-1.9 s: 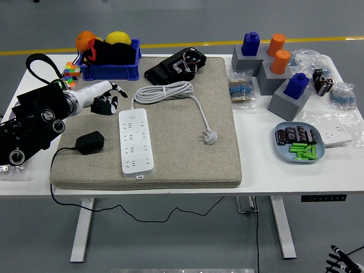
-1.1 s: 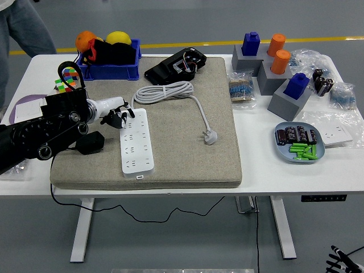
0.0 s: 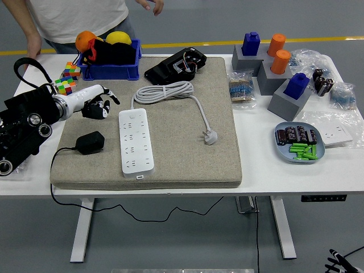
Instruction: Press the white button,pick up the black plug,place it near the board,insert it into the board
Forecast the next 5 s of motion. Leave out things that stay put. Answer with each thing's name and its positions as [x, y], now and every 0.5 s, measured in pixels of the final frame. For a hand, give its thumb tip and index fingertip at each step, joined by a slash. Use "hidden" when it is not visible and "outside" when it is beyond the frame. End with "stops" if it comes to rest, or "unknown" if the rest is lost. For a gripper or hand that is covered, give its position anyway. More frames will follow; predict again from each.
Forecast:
black plug adapter: [90, 143] [90, 143] [90, 143] [90, 143] [91, 143] [98, 137] [111, 128] [120, 132] [119, 136] stops
left robot hand: [107, 102]/[119, 104] [91, 138]/[101, 126] [91, 148]/[97, 119] [90, 149]/[98, 119] [91, 149]/[99, 123] [98, 143]/[104, 124] [110, 134]/[117, 115] [120, 138]/[127, 119] [119, 142]/[126, 123] stops
human hand on the left: [39, 55]/[31, 64] [53, 44]/[49, 48] [76, 25]/[73, 30] [76, 26]/[74, 31] [77, 26]/[75, 30] [78, 25]/[75, 30] [79, 27]/[76, 32] [77, 27]/[75, 32] [75, 27]/[74, 32] [76, 28]/[74, 33] [78, 28]/[76, 33]
human hand on the right: [148, 9]/[155, 13] [137, 78]/[146, 84] [129, 109]/[150, 122] stops

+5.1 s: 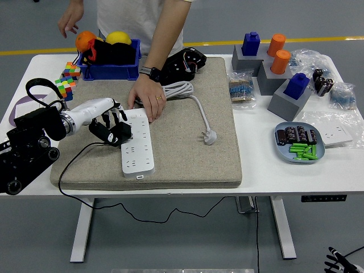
black plug adapter: [118, 134] [118, 134] [118, 134] [118, 135] [119, 136] [124, 135] [127, 134] [129, 133] [127, 134] [125, 133] [125, 133]
left robot hand: [117, 139]/[126, 120] [117, 139]/[130, 104] [119, 139]/[133, 99] [115, 140]/[124, 116] [114, 143]/[122, 124] [120, 140]/[129, 124] [126, 137]/[136, 121] [129, 131]/[138, 116] [129, 117]/[135, 104] [117, 101]/[120, 87] [103, 108]/[103, 92]
right robot hand: [329, 248]/[327, 256] [329, 248]/[326, 256] [328, 249]/[326, 257] [328, 250]/[326, 258] [327, 251]/[325, 259] [327, 251]/[325, 259] [327, 250]/[325, 258] [328, 251]/[325, 259] [328, 255]/[326, 263] [330, 259]/[328, 266] outside
human hand on the right: [130, 109]/[151, 122] [130, 109]/[151, 122] [130, 109]/[151, 122] [130, 109]/[151, 122] [131, 109]/[151, 122] [132, 109]/[154, 122] [133, 109]/[154, 122] [132, 109]/[154, 122] [132, 109]/[153, 121] [129, 103]/[151, 116] [126, 77]/[151, 86]

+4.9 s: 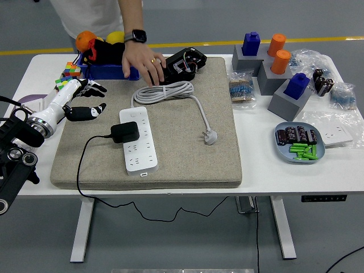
left robot hand: [105, 105]/[106, 91] [94, 120]/[91, 98] [86, 116]/[77, 94] [78, 124]/[68, 104] [70, 123]/[58, 104] [70, 117]/[59, 97] [72, 119]/[61, 99] [78, 111]/[68, 90] [80, 105]/[71, 84] [82, 100]/[74, 79] [84, 97]/[77, 77]
right robot hand: outside outside outside outside outside [336, 271]/[333, 272] [335, 270]/[333, 272] [337, 267]/[334, 272] [338, 264]/[336, 271] [341, 261]/[340, 269] [345, 258]/[343, 267]

